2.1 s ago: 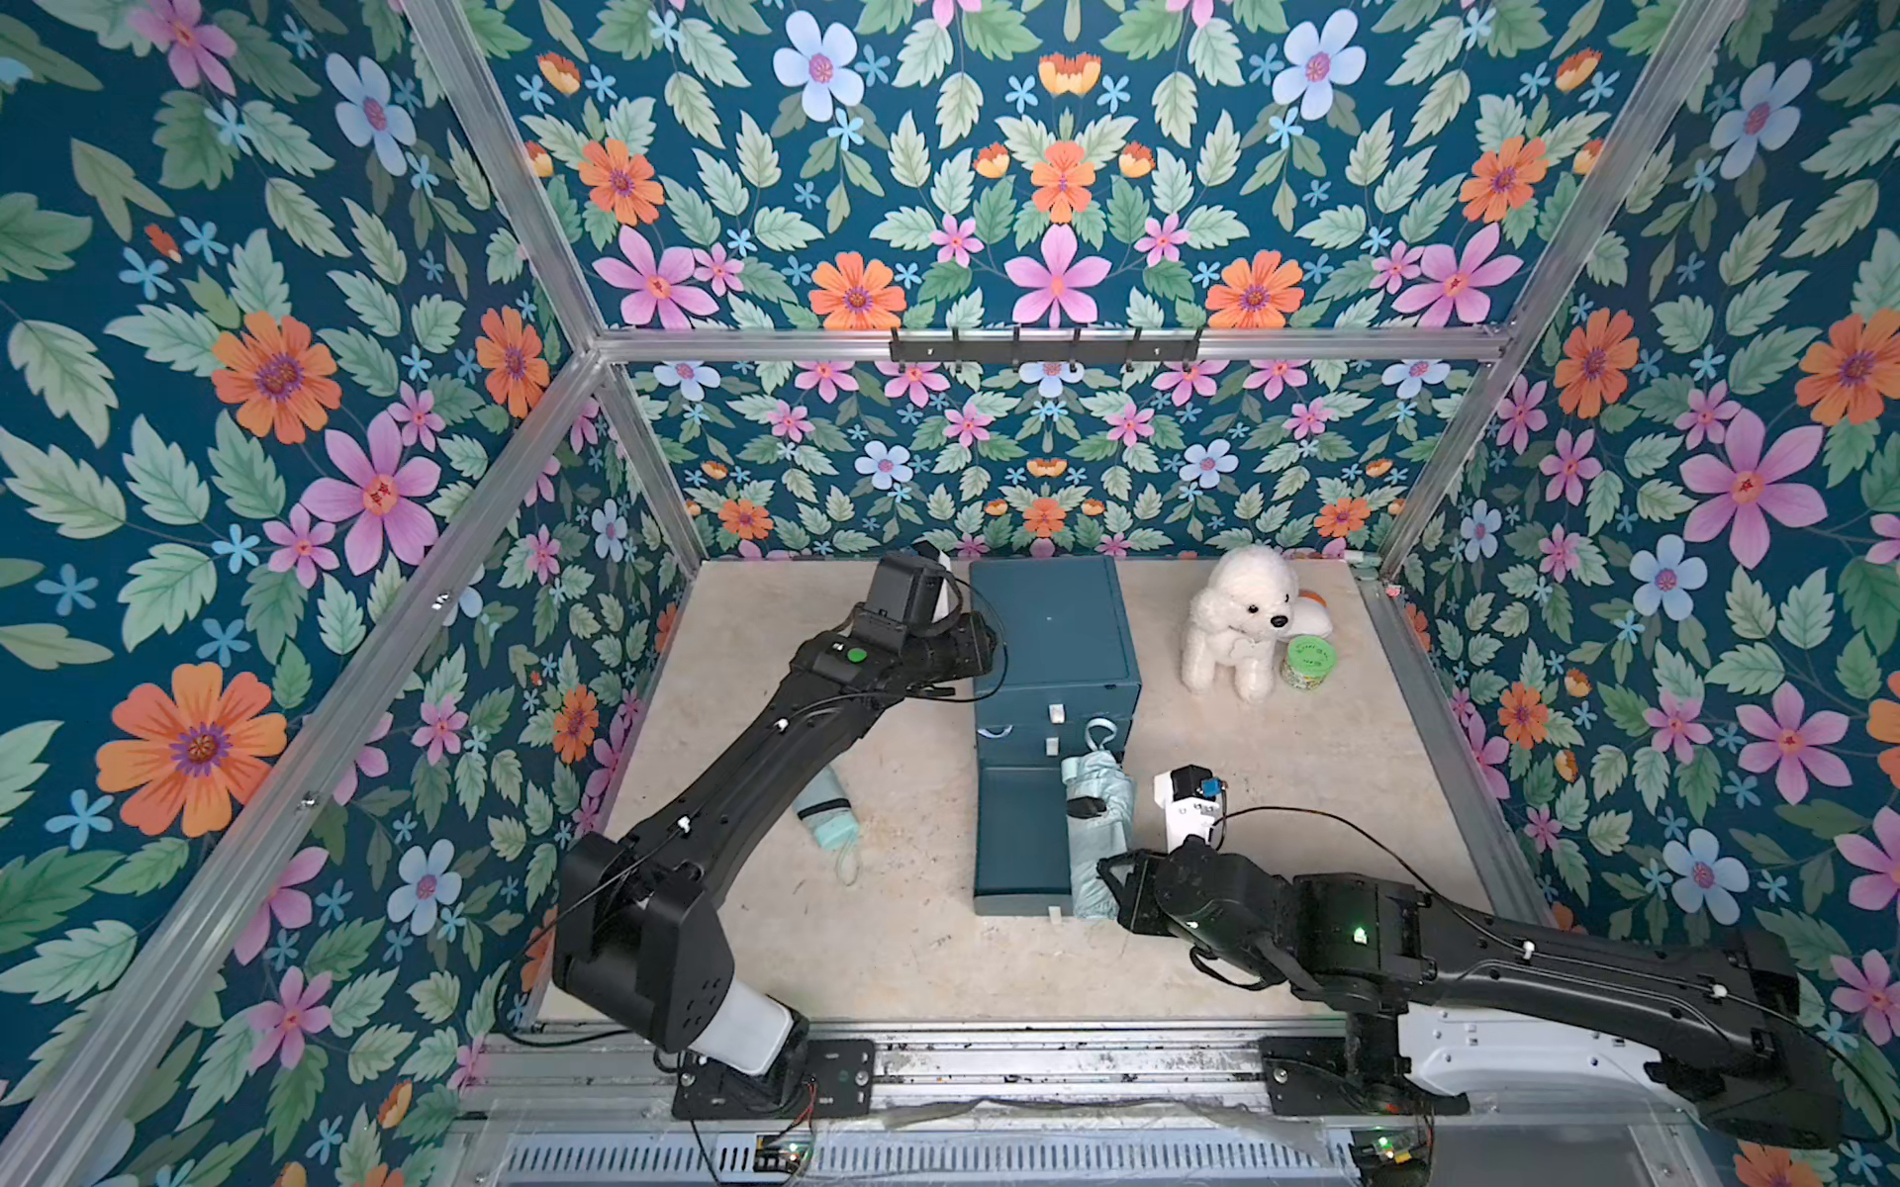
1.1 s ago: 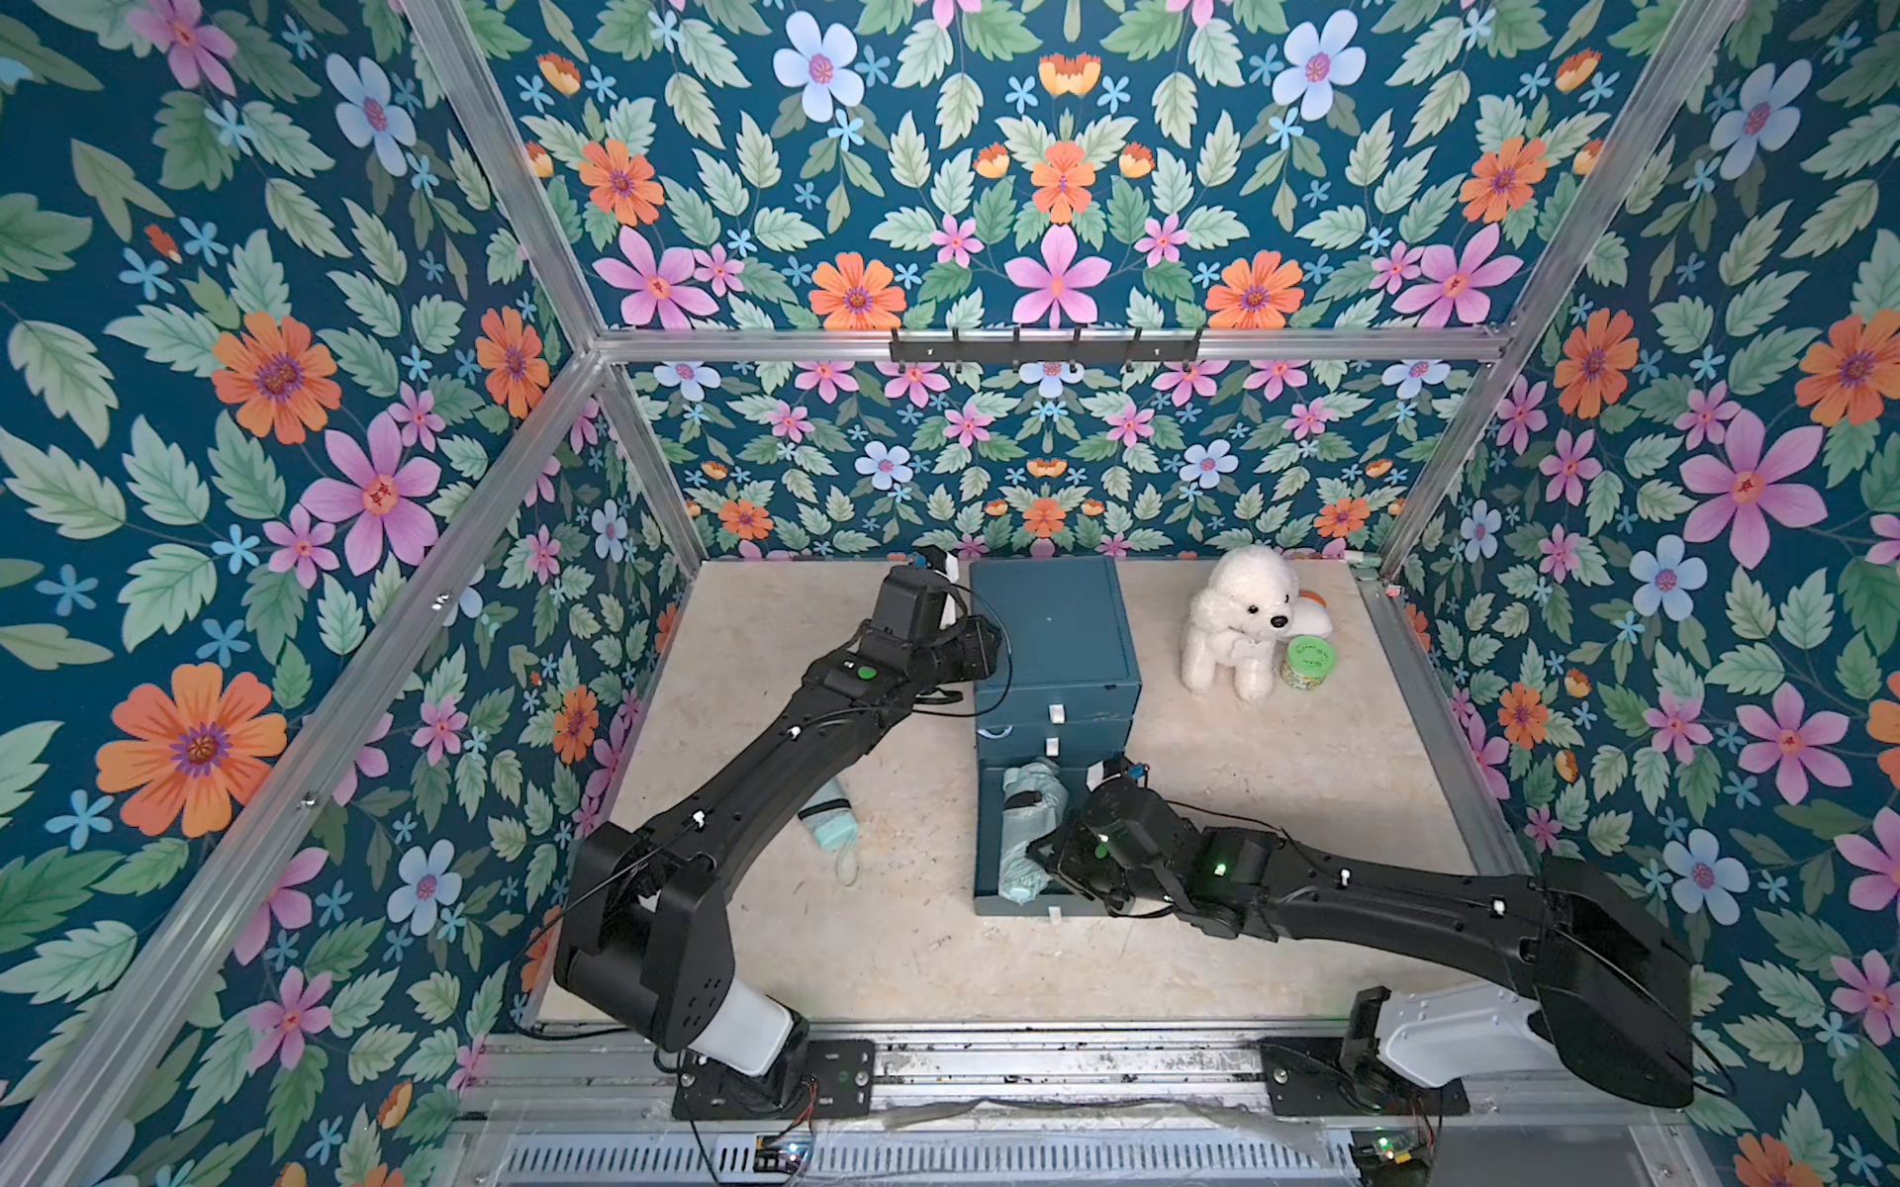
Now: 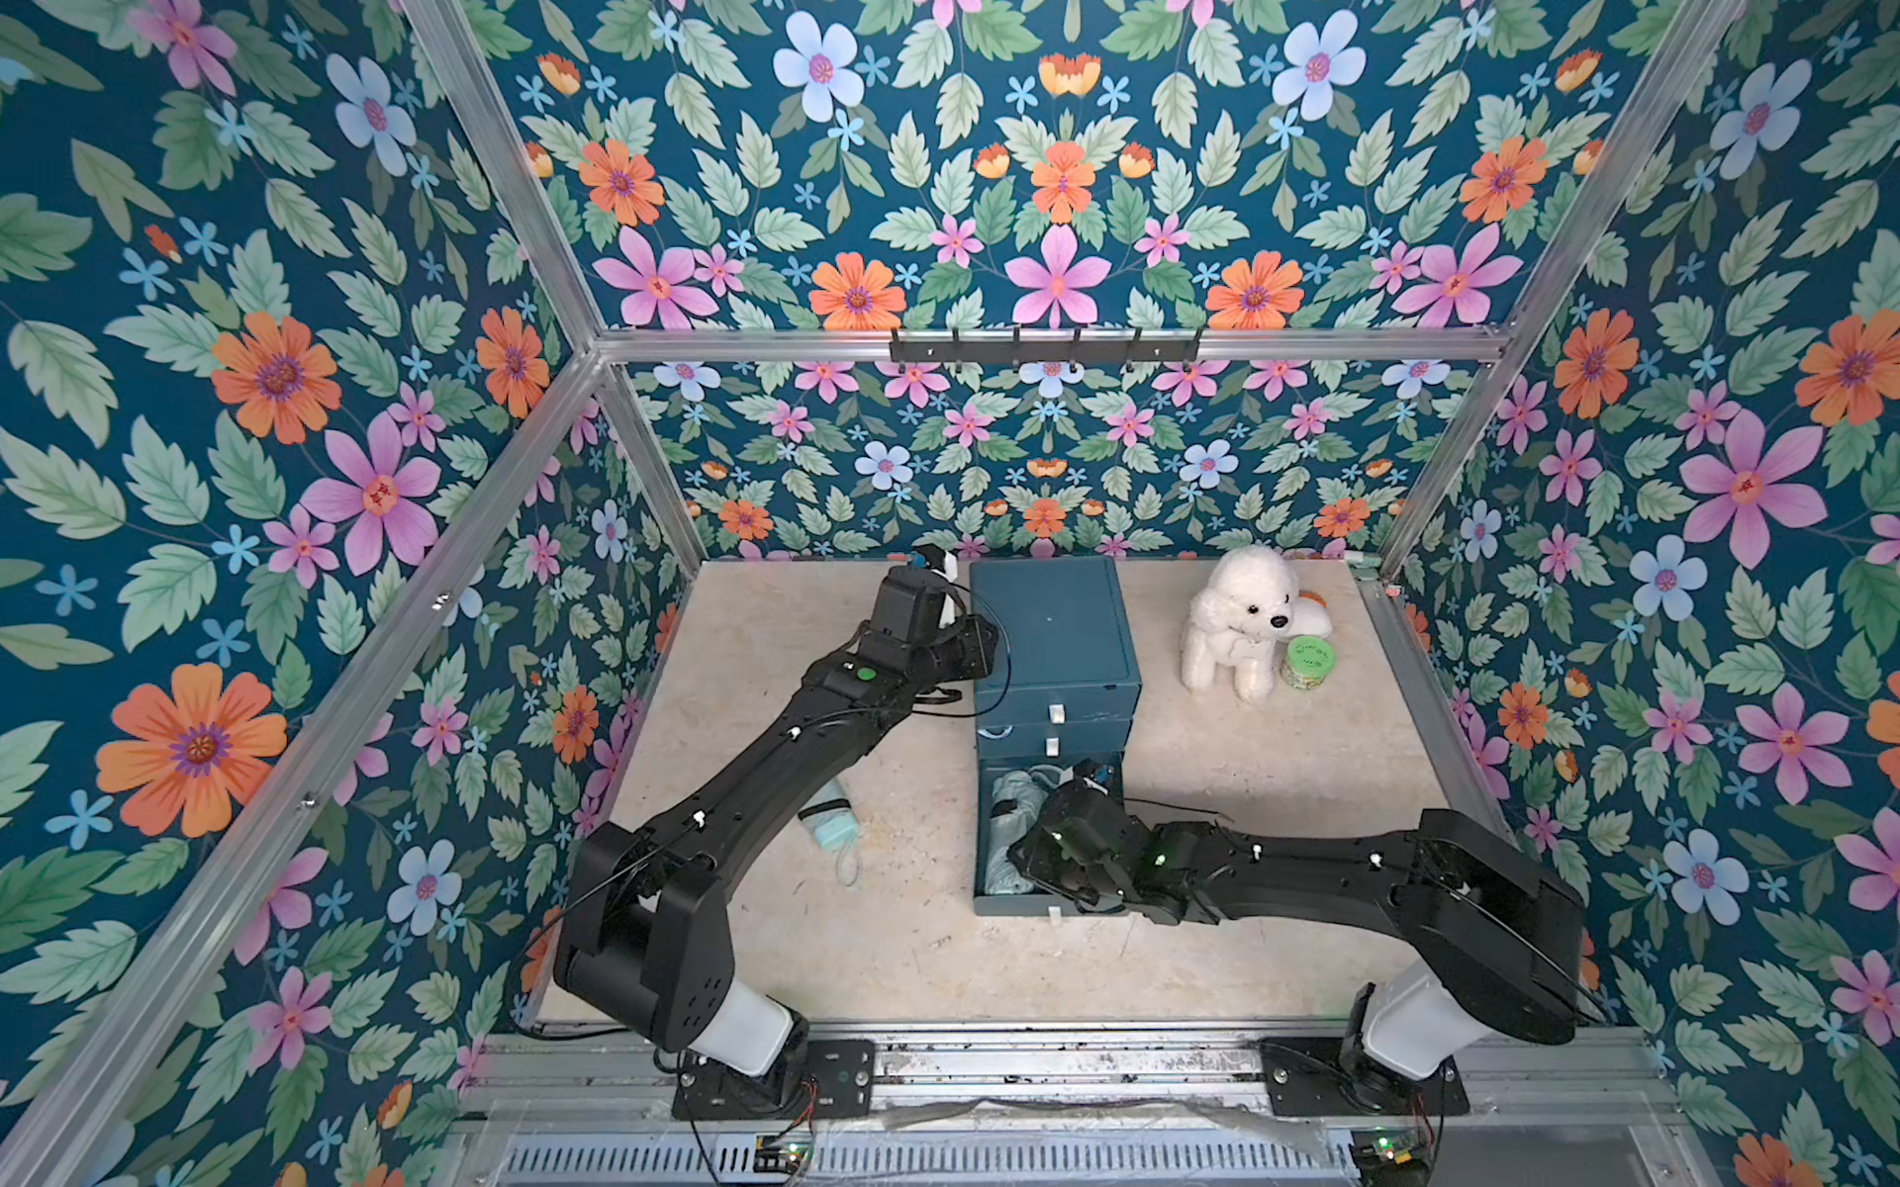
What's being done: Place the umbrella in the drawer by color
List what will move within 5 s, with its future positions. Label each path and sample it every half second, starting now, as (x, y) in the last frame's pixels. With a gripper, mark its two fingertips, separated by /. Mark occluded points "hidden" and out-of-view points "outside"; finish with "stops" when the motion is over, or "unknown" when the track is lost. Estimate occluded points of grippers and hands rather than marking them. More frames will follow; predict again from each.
mint green folded umbrella: (822, 801) (822, 801) (822, 801) (822, 801) (822, 801) (822, 801) (824, 798) (886, 759) (904, 755) (909, 756) (932, 731)
left gripper: (980, 632)/(989, 662) (980, 632)/(989, 662) (914, 608)/(932, 641) (804, 702)/(867, 712) (782, 785)/(850, 783) (787, 807)/(840, 795) (801, 808)/(841, 797) (871, 778)/(903, 784) (885, 786)/(913, 796) (888, 792)/(915, 807) (843, 790)/(883, 781)
right gripper: (1006, 855)/(1027, 834) (1003, 846)/(1015, 822) (950, 869)/(944, 834) (922, 871)/(913, 819) (969, 882)/(957, 833) (974, 887)/(964, 830) (966, 877)/(949, 819) (902, 820)/(896, 776) (892, 794)/(888, 752) (888, 781)/(887, 745) (903, 757)/(919, 721)

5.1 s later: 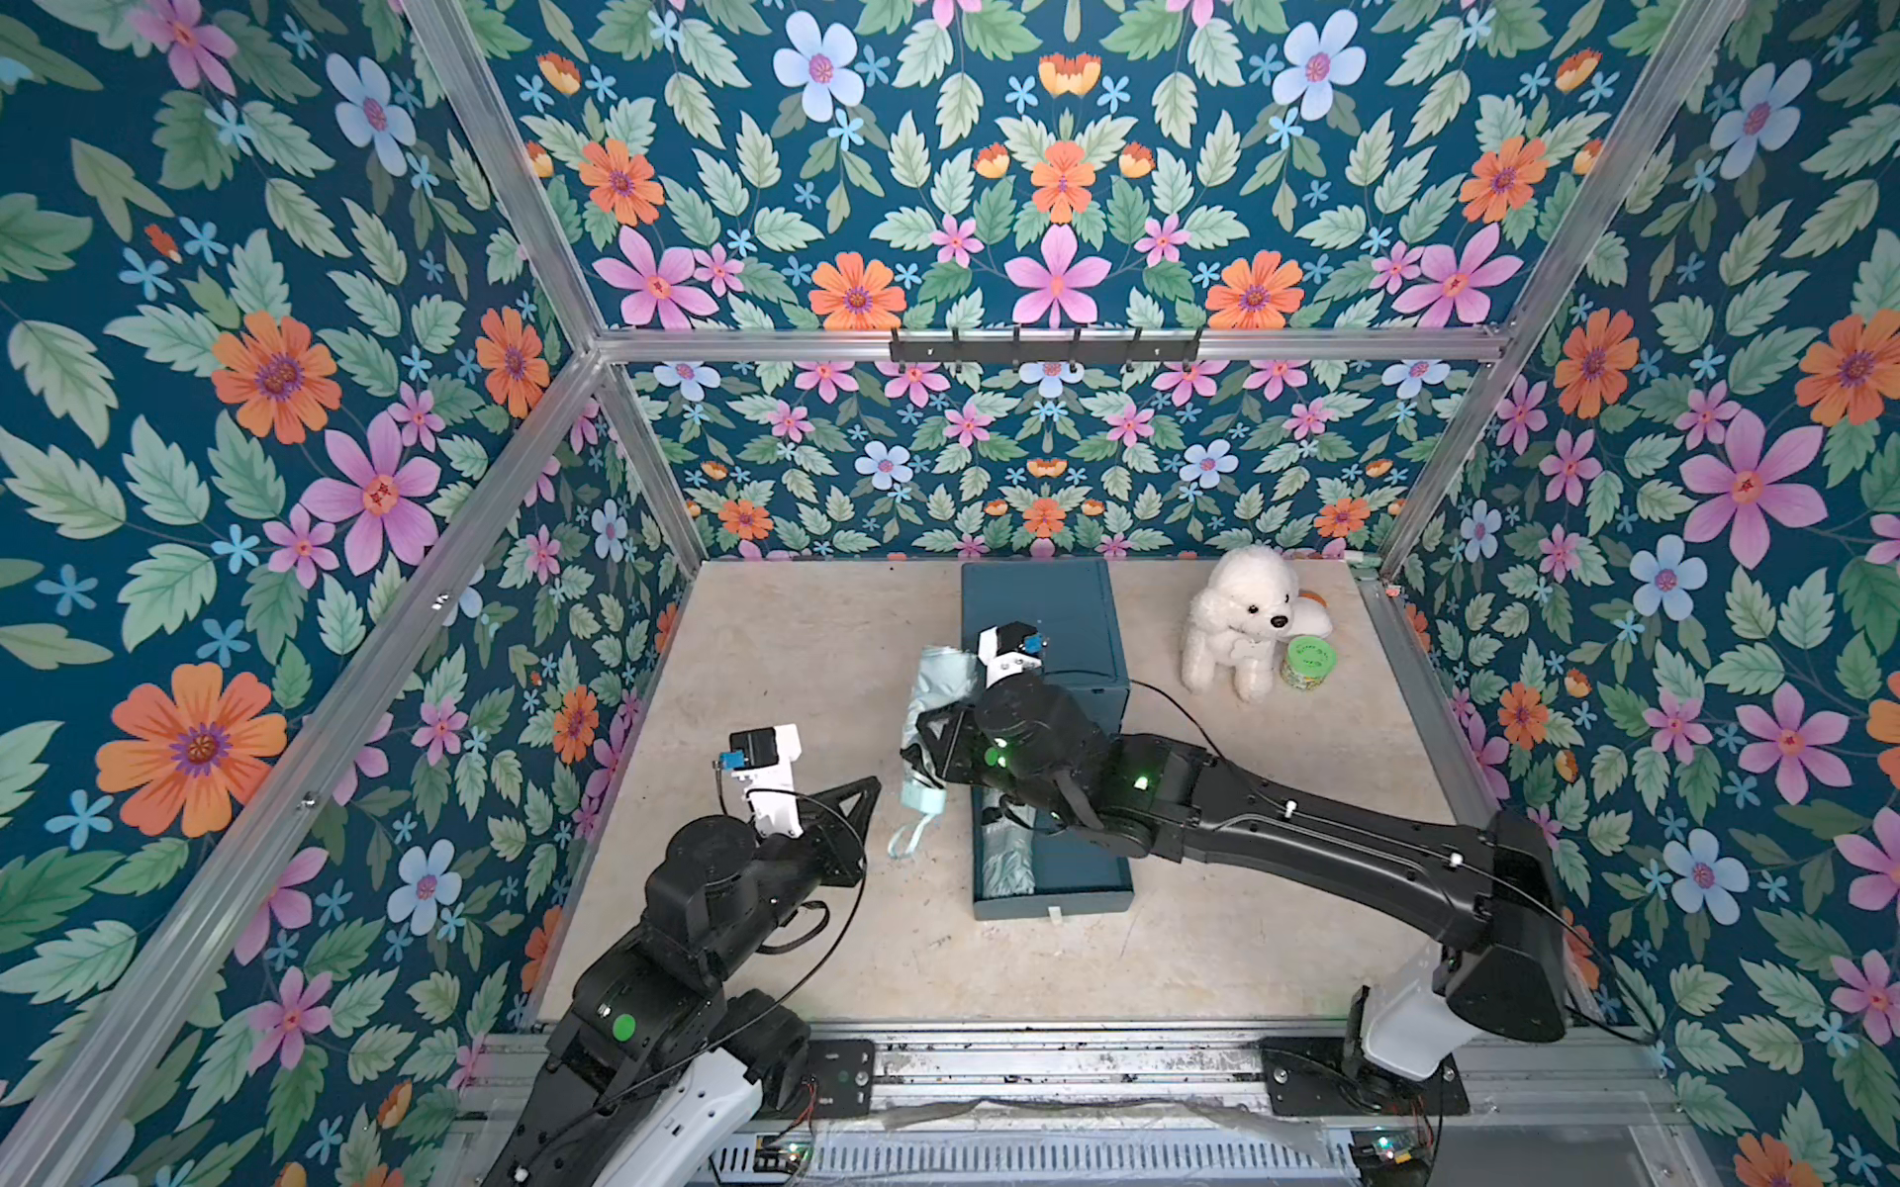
mint green folded umbrella: (935, 727) (920, 700) (906, 706) (1057, 705) (1113, 766) (1112, 822) (1100, 841) (1076, 834) (1069, 842) (1052, 826) (1057, 831)
left gripper: (837, 789)/(879, 777) (894, 828)/(923, 831) (897, 798)/(923, 813) (906, 732)/(942, 734) (927, 663)/(951, 674) (969, 622)/(980, 649) (971, 632)/(980, 659) stops
right gripper: (906, 754)/(923, 718) (885, 730)/(908, 694) (876, 739)/(894, 700) (1017, 736)/(1043, 701) (1078, 797)/(1101, 760) (1083, 854)/(1100, 816) (1073, 865)/(1089, 830) (1052, 850)/(1070, 820) (1045, 860)/(1060, 830) (1031, 838)/(1049, 812) (1033, 788)/(1059, 776)

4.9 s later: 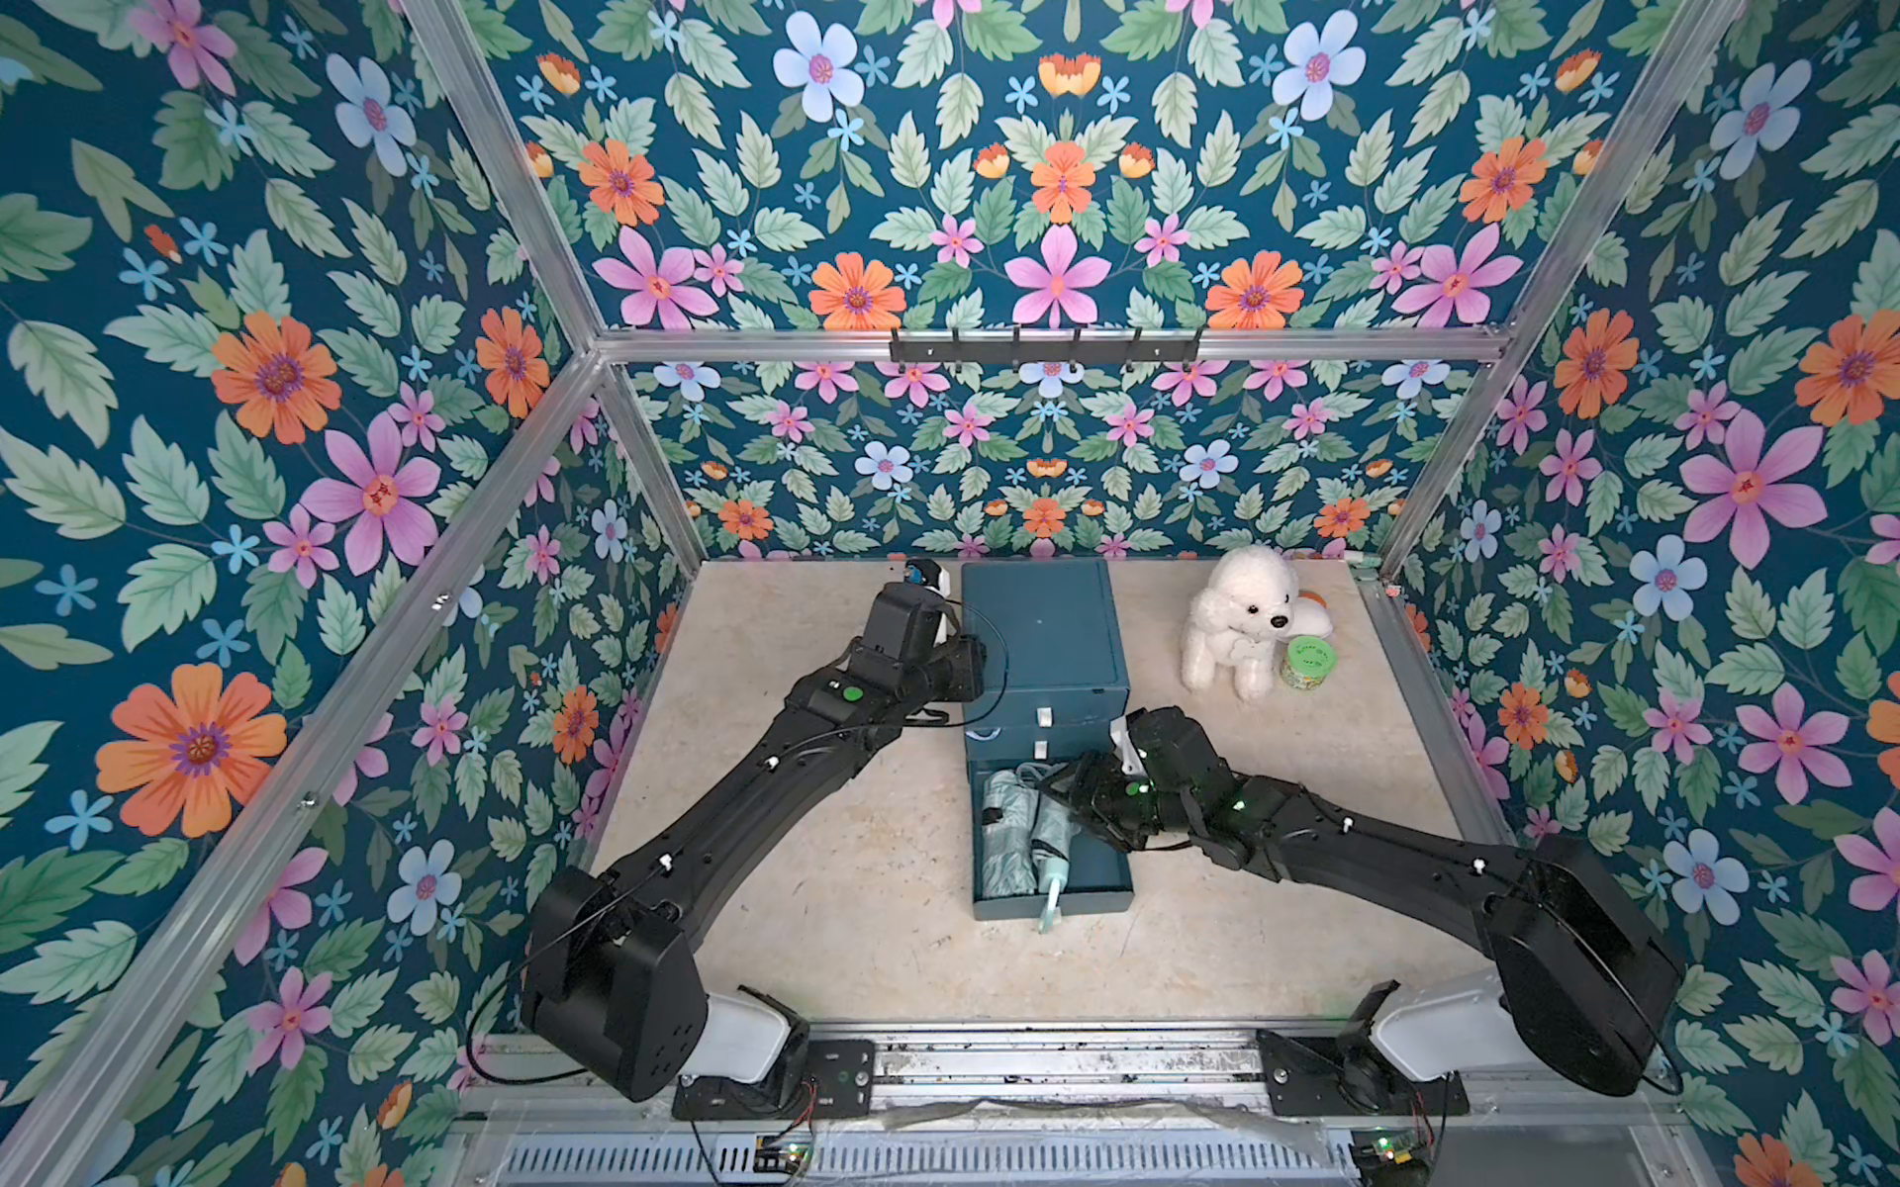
mint green folded umbrella: (1006, 831) (1009, 831) (1009, 831) (1009, 831) (1009, 831) (1009, 831) (1007, 803) (1003, 769) hidden hidden hidden
mint green folded umbrella: (1054, 831) (1071, 833) (1075, 831) (1075, 831) (1075, 831) (1075, 831) (1073, 803) (1069, 769) hidden hidden hidden
teal drawer: (1051, 840) (1051, 840) (1051, 840) (1051, 840) (1051, 840) (1051, 840) (1047, 812) (1042, 777) (1039, 742) stops
right gripper: (1030, 786)/(1057, 775) (1045, 794)/(1069, 782) (1065, 904)/(1081, 886) (1039, 986)/(1083, 967) (1027, 958)/(1080, 955) (1009, 923)/(1060, 917) (990, 891)/(1041, 892) (980, 858)/(1033, 855) (968, 807)/(1021, 810) (962, 795)/(1015, 798) (984, 801)/(1038, 804)

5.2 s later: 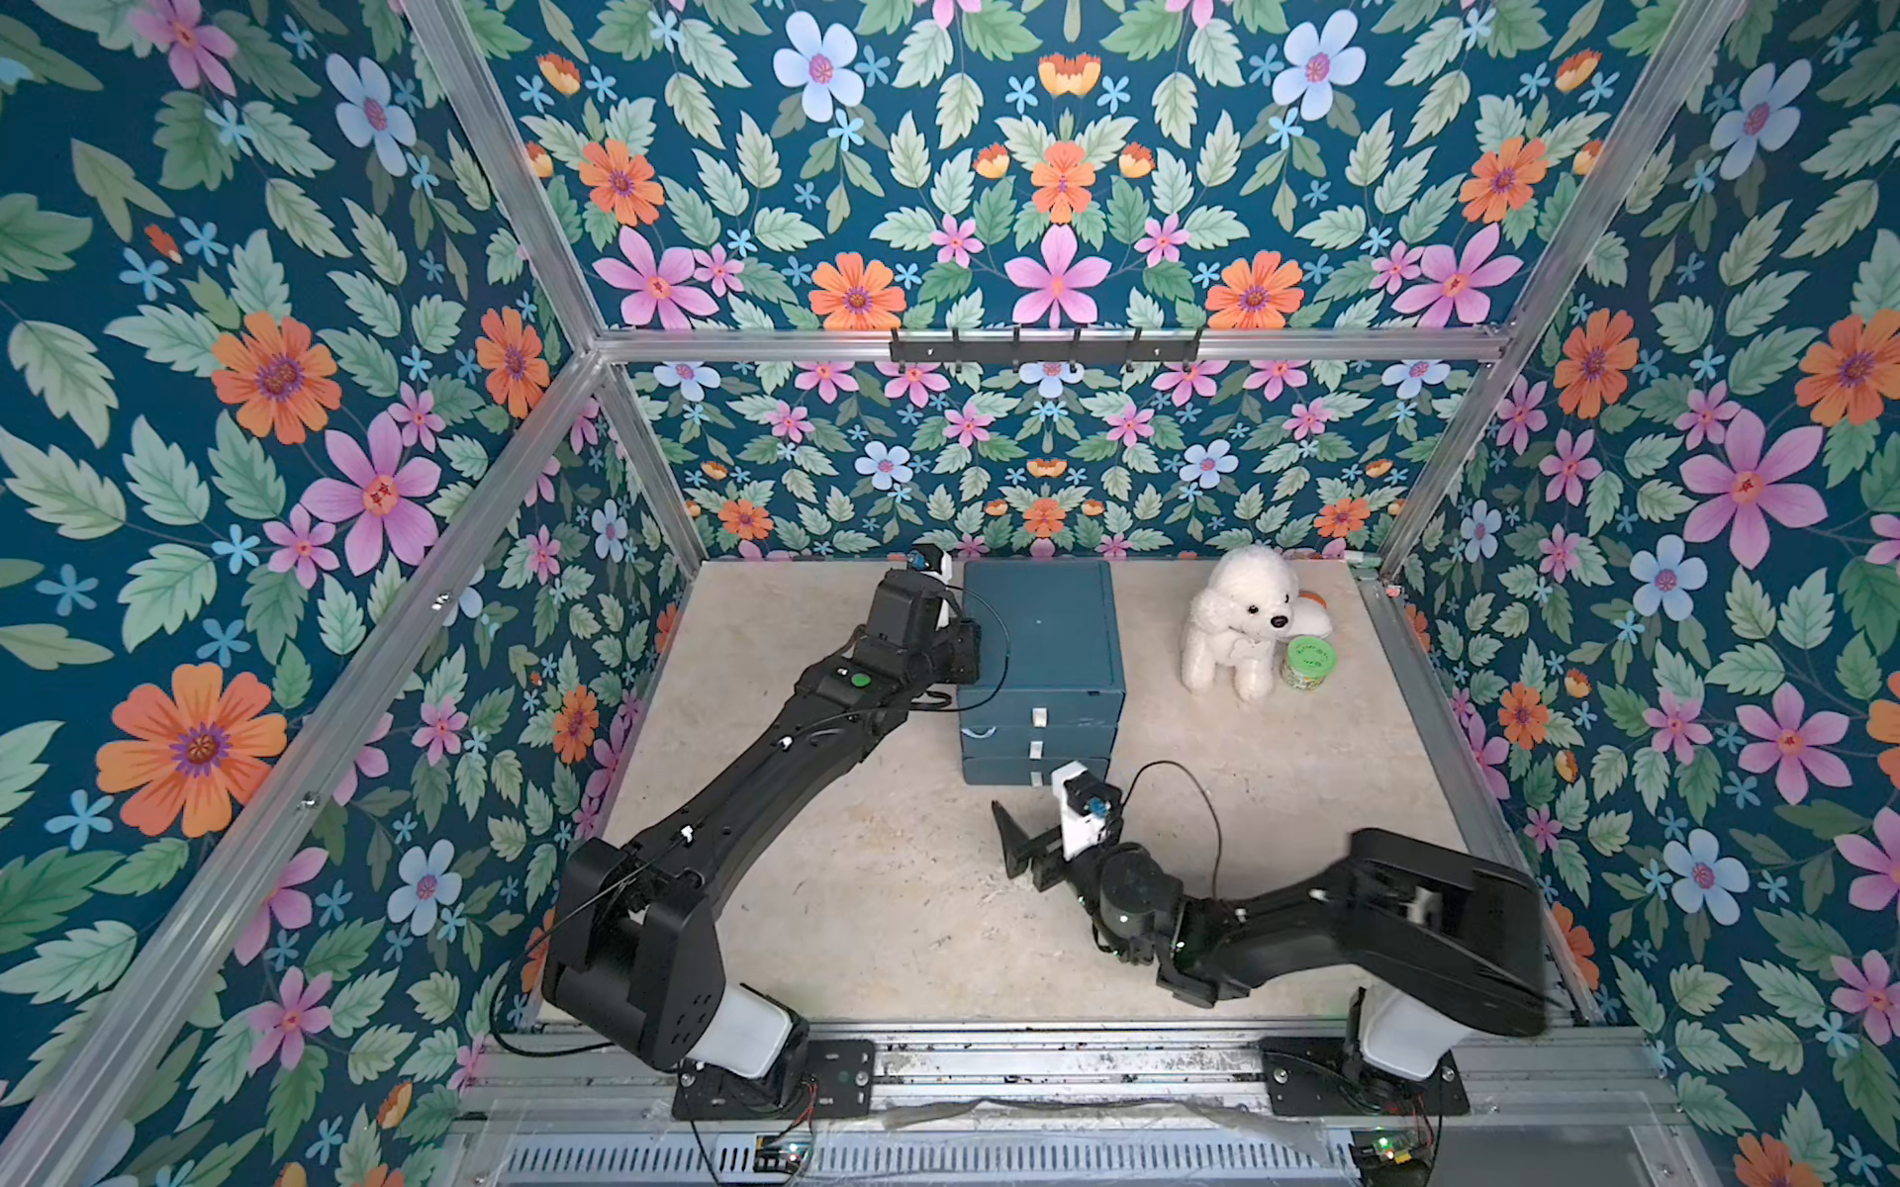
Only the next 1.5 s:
left gripper: (962, 626)/(971, 656) (909, 623)/(933, 642) (724, 699)/(785, 690) (689, 775)/(742, 766)
right gripper: (994, 804)/(1048, 807) (1206, 714)/(1283, 731) (1360, 734)/(1423, 769) (1351, 739)/(1404, 772)

